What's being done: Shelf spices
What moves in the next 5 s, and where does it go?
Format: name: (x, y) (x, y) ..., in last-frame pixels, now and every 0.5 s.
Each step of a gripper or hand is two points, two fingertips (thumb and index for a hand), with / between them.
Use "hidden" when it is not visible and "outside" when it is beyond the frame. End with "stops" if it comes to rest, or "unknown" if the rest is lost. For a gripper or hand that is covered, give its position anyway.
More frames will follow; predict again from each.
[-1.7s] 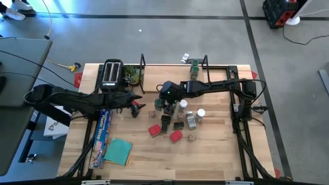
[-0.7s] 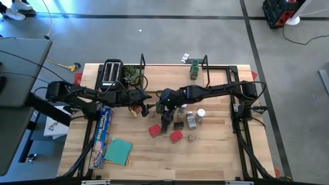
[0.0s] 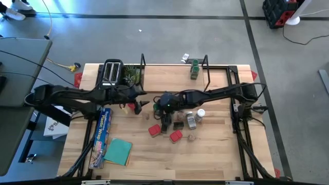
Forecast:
green-lidded spice jar: (158, 109) (158, 109) (159, 109) (159, 109) (159, 109) (161, 101) hidden hidden hidden hidden hidden
robot's right gripper: (157, 114)/(158, 106) (155, 110)/(156, 102) (154, 107)/(156, 99) (154, 109)/(157, 101) (155, 110)/(157, 102) (158, 101)/(160, 95) (186, 84)/(188, 78) (189, 85)/(191, 80) (191, 83)/(193, 76) (192, 79)/(194, 72) (197, 88)/(198, 86)

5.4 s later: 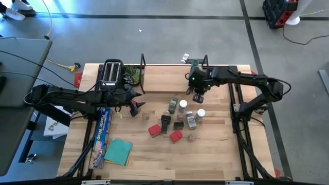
robot's right gripper: (195, 92)/(196, 91) (195, 86)/(195, 86) (195, 83)/(195, 83) (200, 83)/(200, 83) (200, 81)/(200, 81) (199, 81)/(199, 81) (199, 79)/(199, 79) (196, 81)/(196, 81) (171, 103)/(171, 103) (167, 108)/(168, 102) (177, 105)/(177, 99)

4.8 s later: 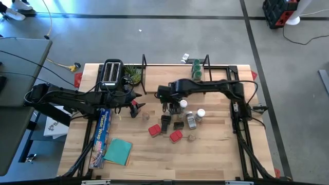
green-lidded spice jar: hidden (173, 105) hidden hidden hidden hidden (167, 98) (163, 96) (161, 97) (161, 100) (161, 102)
white-lidded spice jar: (182, 107) (187, 107) (192, 110) stops
robot's left gripper: (142, 96)/(145, 104) (141, 96)/(144, 104) (141, 96)/(144, 104) (141, 97)/(144, 105) (141, 97)/(144, 105) (141, 96)/(144, 104) (140, 95)/(143, 104) (146, 93)/(149, 102) (157, 96)/(157, 106) (162, 98)/(162, 108) (162, 103)/(161, 109)
robot's right gripper: (173, 104)/(172, 98) (185, 109)/(185, 102) (178, 109)/(176, 104) (175, 111)/(168, 104) (177, 109)/(170, 104) (173, 107)/(171, 102) (169, 101)/(169, 95) (159, 96)/(161, 90) (158, 99)/(159, 92) (157, 102)/(159, 95) (157, 105)/(159, 95)

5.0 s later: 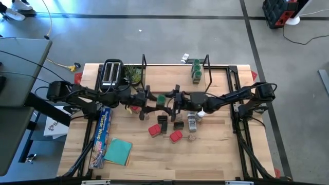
green-lidded spice jar: (161, 102) (152, 114) (152, 115) (152, 115) hidden hidden hidden hidden hidden hidden hidden
robot's left gripper: (162, 103)/(161, 109) (155, 115)/(150, 119) (153, 116)/(148, 120) (154, 116)/(148, 121) (155, 107)/(150, 113) stops
robot's right gripper: (157, 105)/(159, 95) (171, 107)/(172, 96) (155, 118)/(151, 107) (153, 118)/(150, 111) (164, 114)/(162, 107) (186, 92)/(187, 85) (191, 88)/(193, 83) (191, 87)/(193, 81) (192, 87)/(194, 81) (193, 86)/(196, 79) (193, 83)/(196, 76)

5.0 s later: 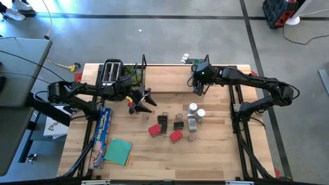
robot's left gripper: (157, 106)/(152, 112) (157, 106)/(152, 112) (157, 106)/(152, 112) (157, 106)/(152, 112) (157, 106)/(152, 112) (157, 106)/(152, 112) (157, 105)/(152, 111) (157, 105)/(152, 111) (157, 105)/(152, 111) (152, 105)/(149, 112) (143, 101)/(142, 109)
robot's right gripper: (193, 83)/(196, 76) (194, 84)/(197, 77) (195, 84)/(198, 78) (196, 83)/(199, 77) (196, 83)/(200, 76) (198, 93)/(199, 88) (197, 90)/(198, 89) (197, 87)/(197, 87) (195, 90)/(195, 89) (176, 106)/(176, 105) (178, 122)/(178, 116)

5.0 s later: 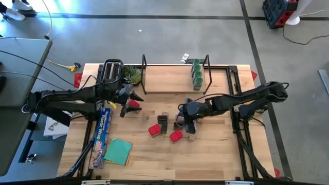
black-lidded spice tin: (178, 126) (178, 126) (177, 126) (172, 90) (180, 70) (182, 68) (185, 68) stops
hand on the right: outside outside outside outside (202, 179)/(206, 170) (200, 175)/(204, 165) (202, 174)/(208, 163) (203, 174)/(209, 162) (199, 174)/(204, 164) (199, 173)/(205, 163) (199, 172)/(206, 162)
robot's right gripper: (178, 122)/(178, 116) (179, 130)/(178, 121) (178, 125)/(178, 121) (173, 90)/(173, 85) (182, 66)/(183, 63) (183, 67)/(183, 64) (186, 67)/(186, 63) (187, 65)/(188, 60) (180, 63)/(182, 58) (182, 63)/(184, 59) (183, 63)/(185, 58)

